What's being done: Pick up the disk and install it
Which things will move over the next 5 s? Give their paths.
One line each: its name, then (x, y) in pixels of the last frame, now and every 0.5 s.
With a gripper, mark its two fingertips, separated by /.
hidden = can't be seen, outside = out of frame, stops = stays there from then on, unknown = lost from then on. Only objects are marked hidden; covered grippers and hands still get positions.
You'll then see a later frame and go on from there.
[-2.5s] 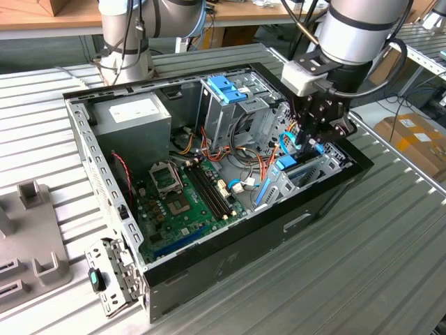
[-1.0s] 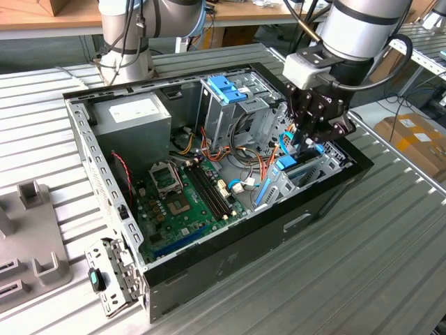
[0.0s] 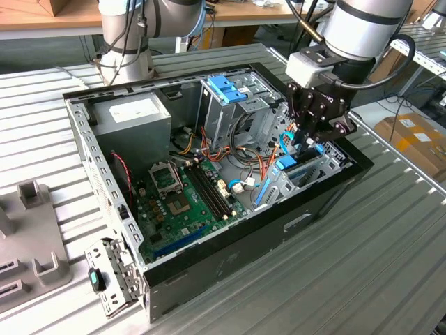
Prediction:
gripper: (300, 142)/(305, 147) (305, 140)/(310, 145) (312, 137)/(317, 142) (315, 136)/(321, 140) (315, 136)/(321, 140) (313, 137)/(318, 142) (307, 139)/(312, 144) (306, 139)/(312, 144) (307, 139)/(312, 144) (307, 138)/(313, 143) (309, 136)/(314, 141)

